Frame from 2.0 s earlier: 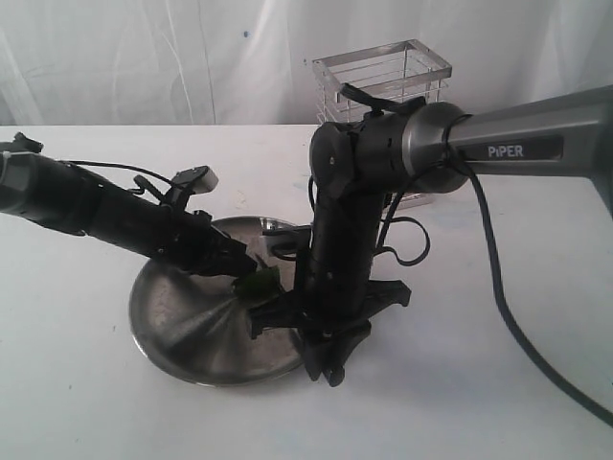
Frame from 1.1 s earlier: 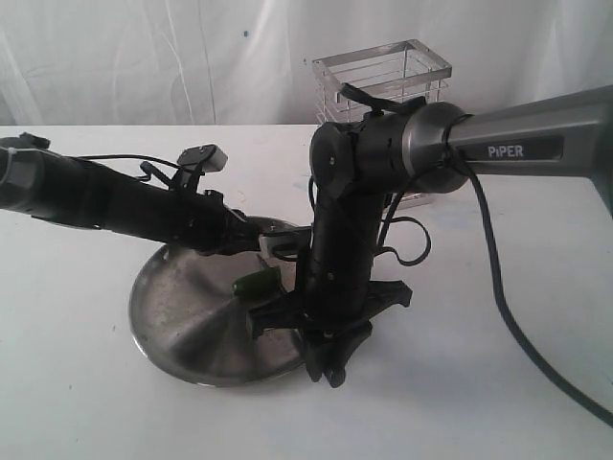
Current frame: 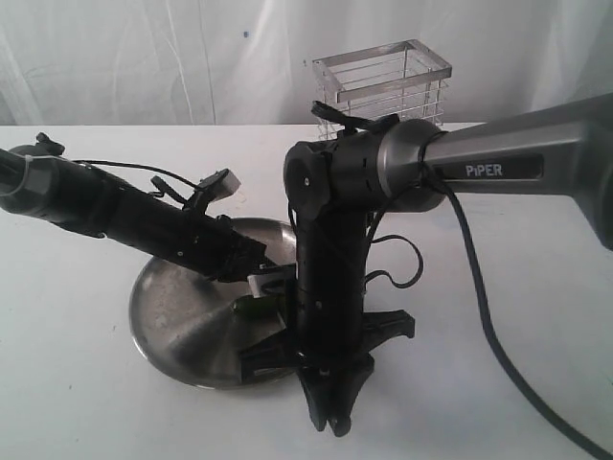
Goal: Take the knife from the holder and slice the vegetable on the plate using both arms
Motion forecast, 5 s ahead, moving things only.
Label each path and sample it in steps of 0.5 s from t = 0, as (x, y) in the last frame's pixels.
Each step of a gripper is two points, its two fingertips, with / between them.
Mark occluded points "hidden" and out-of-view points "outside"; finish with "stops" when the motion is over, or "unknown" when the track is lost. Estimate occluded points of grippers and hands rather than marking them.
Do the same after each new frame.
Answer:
green cucumber piece: (258, 306) (248, 302) (246, 300) (246, 300) (246, 301) (246, 302) (246, 302) (246, 302) (246, 302) (241, 309) (241, 309)
robot's left gripper: (286, 291)/(288, 290) (272, 206)/(273, 205) (257, 214)/(259, 213) (259, 212)/(260, 211) (259, 213)/(261, 212) (259, 216)/(261, 215) (259, 217)/(260, 216) (272, 233)/(274, 232) (271, 270)/(272, 270) (263, 288)/(265, 287) (264, 280)/(266, 280)
robot's right gripper: (314, 426)/(334, 420) (311, 415)/(329, 409) (299, 395)/(318, 389) (279, 402)/(299, 397) (277, 406)/(297, 401) (274, 416)/(294, 412) (281, 415)/(302, 410) (283, 414)/(303, 409) (281, 412)/(301, 407) (280, 436)/(299, 431) (280, 437)/(299, 432)

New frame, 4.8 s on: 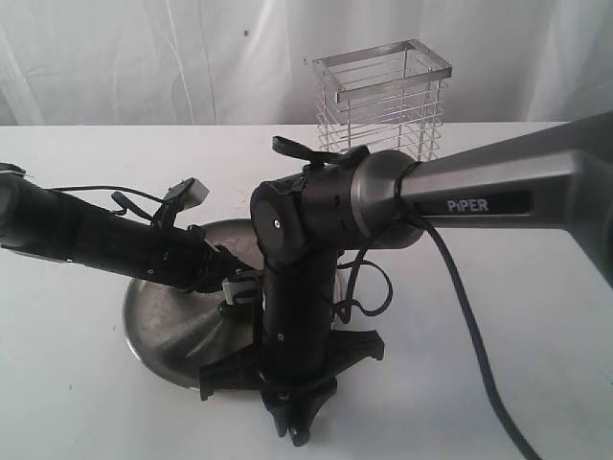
green cucumber piece: (241, 309) (241, 310) (232, 335) (229, 341) (225, 347) (221, 346) (217, 343) (214, 340) (214, 341) (215, 348) (219, 357)
robot's left gripper: (263, 288)/(265, 287) (266, 282)/(267, 281) (257, 313)/(259, 312) (257, 320)/(259, 319) (255, 327)/(257, 326) (261, 293)/(263, 293) (243, 316)/(245, 316) (237, 295)/(239, 295) (218, 320)/(221, 320) (219, 320)/(221, 320) (230, 293)/(232, 294)
robot's right gripper: (280, 437)/(299, 432) (281, 441)/(300, 436) (280, 456)/(302, 451) outside outside outside outside outside outside outside outside

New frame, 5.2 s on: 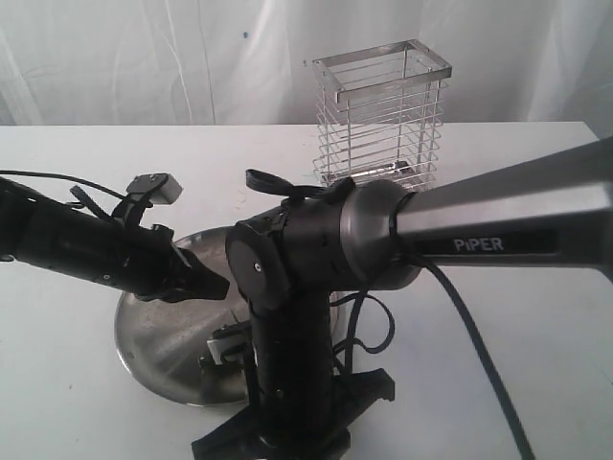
round steel plate: (226, 315) (226, 315) (226, 315) (226, 315) (226, 315) (226, 315) (226, 315) (226, 315) (226, 315) (226, 315) (218, 300)
black-handled knife: (269, 379) (259, 324) (248, 269) (244, 258) (247, 259) (239, 299) (236, 315) (236, 315) (236, 315) (246, 307) (236, 293)
green cucumber piece: (220, 361) (220, 360) (219, 358) (219, 358) (219, 359) (218, 361) (217, 361) (217, 361) (217, 362) (206, 327) (193, 308)
cucumber slice: hidden hidden (245, 338) (245, 338) (244, 339) (241, 341) (239, 342) (239, 342) (239, 342) (236, 320) (222, 305)
cucumber slice: hidden hidden hidden hidden hidden hidden (286, 307) (286, 307) (286, 307) (286, 307) (275, 298)
robot's left gripper: (232, 290)/(234, 291) (244, 284)/(246, 284) (199, 243)/(201, 244) (186, 230)/(189, 230) (216, 285)/(218, 286) (208, 305)/(210, 307) (213, 337)/(222, 371) (217, 340)/(223, 382) (221, 344)/(226, 380) (209, 316)/(217, 339) (192, 301)/(206, 320)
robot's right gripper: outside (332, 432)/(351, 421) (280, 354)/(294, 347) (269, 339)/(282, 333) (282, 322)/(296, 317) (276, 332)/(298, 325) (287, 296)/(311, 289) (338, 255)/(363, 248) (348, 289)/(373, 282) (350, 297)/(375, 289) (350, 295)/(375, 287)

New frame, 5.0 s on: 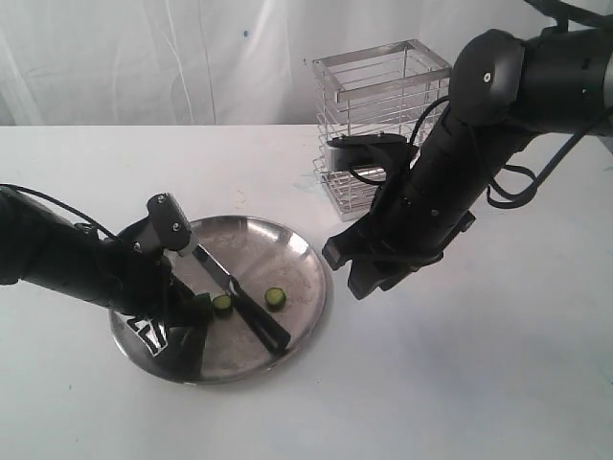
green cucumber piece: (193, 308) (176, 281) (176, 287) (175, 293) stops
robot's left gripper: (192, 301)/(206, 320) (175, 274)/(192, 291) (172, 274)/(199, 311) (97, 167)/(103, 169) outside outside outside outside outside outside outside
robot's right gripper: (350, 295)/(375, 287) (350, 295)/(374, 287) (354, 310)/(378, 302) (446, 241)/(452, 239) (591, 221)/(591, 221) outside outside outside outside stops

